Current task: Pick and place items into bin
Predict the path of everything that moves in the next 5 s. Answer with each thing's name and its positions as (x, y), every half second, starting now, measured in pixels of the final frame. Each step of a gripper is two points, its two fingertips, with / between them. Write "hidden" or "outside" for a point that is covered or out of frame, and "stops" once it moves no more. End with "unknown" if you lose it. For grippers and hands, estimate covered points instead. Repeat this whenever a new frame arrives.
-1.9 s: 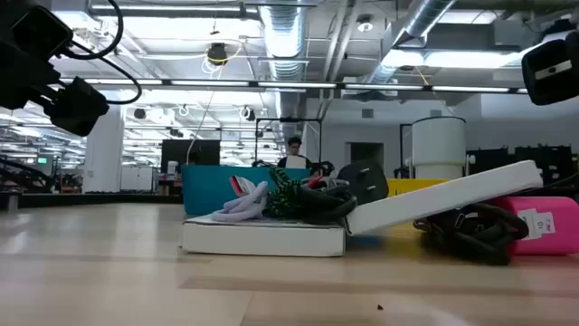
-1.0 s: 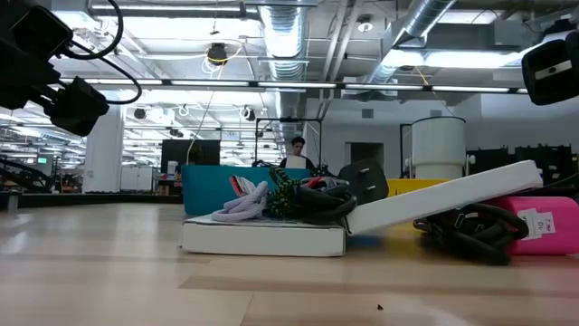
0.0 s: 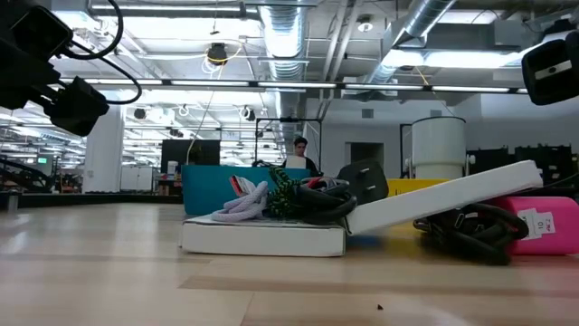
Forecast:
robot's right gripper: outside outside outside outside outside (548, 5)/(510, 31) (544, 45)/(500, 72) (551, 118)/(510, 136) (566, 158)/(526, 175) outside/(538, 199) outside/(564, 232)

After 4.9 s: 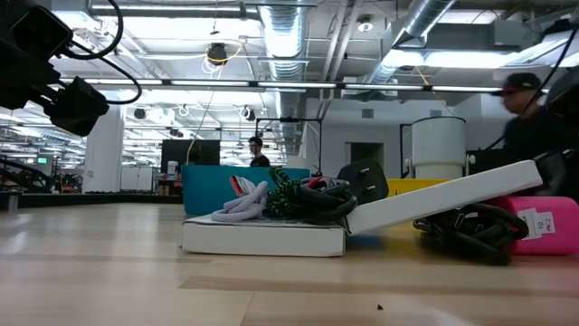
robot's right gripper: outside/(557, 219) outside/(550, 241) outside/(541, 249) outside/(553, 250) outside/(568, 251) outside/(560, 245) outside/(542, 242) outside/(522, 238) outside/(525, 249) outside/(530, 254) outside/(548, 262)

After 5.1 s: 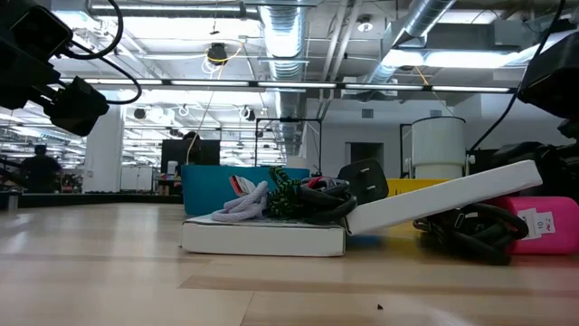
robot's right gripper: outside/(552, 263) outside outside outside/(569, 217) outside/(574, 222) (506, 152)/(520, 191) (475, 139)/(492, 180) (474, 163)/(495, 203) (465, 157)/(485, 200) (461, 158)/(481, 200) (458, 159)/(479, 200)

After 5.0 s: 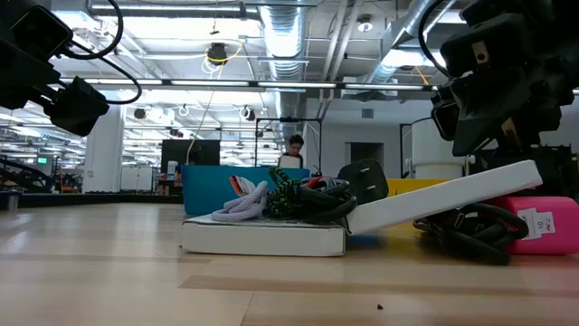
black computer mouse: (362, 185) (362, 185) (362, 185) (362, 185) (362, 185) (362, 185) (361, 183) (359, 181) (344, 171) stops
bundle of multicoloured cords: (287, 198) (287, 198) (287, 198) (287, 198) (287, 198) (287, 198) (287, 198) (287, 198) (272, 197) stops
robot's right gripper: (458, 159)/(479, 200) (465, 175)/(485, 220) (460, 173)/(479, 221) (454, 172)/(471, 219) (450, 165)/(467, 214) (450, 165)/(467, 214) (443, 172)/(458, 219) (443, 172)/(452, 201) (451, 173)/(456, 191) (451, 172)/(456, 189) (457, 165)/(463, 182)

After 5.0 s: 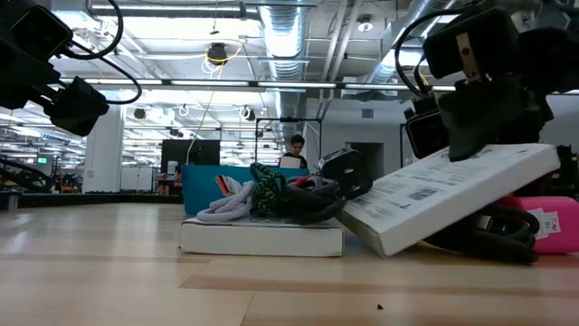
white cardboard box with printed labels: (441, 191) (453, 184) (419, 91) (353, 70) (345, 107) (346, 135) (337, 152) (338, 158) (339, 159) (341, 161) (343, 163)
black computer mouse: (345, 175) (332, 209) stops
robot's right gripper: (457, 165)/(463, 182) (466, 157)/(473, 174) (426, 82)/(430, 99) (361, 68)/(361, 79) (359, 110)/(362, 115) (355, 135)/(360, 138) (346, 151)/(352, 154) (349, 155)/(354, 157) stops

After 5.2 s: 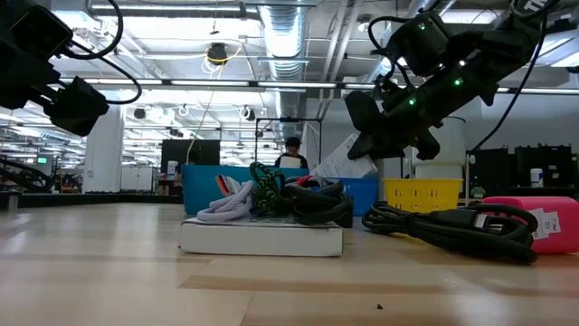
white cardboard box with printed labels: (343, 163) (343, 163) (342, 179) (343, 185) stops
robot's right gripper: (349, 158)/(354, 160) (349, 158)/(354, 160) (346, 157)/(357, 161) (343, 156)/(359, 162) (342, 142)/(357, 145) (319, 98)/(324, 104) (348, 80)/(345, 94) (375, 108)/(370, 118) (405, 122)/(393, 129) (384, 68)/(373, 80) (373, 39)/(363, 61)

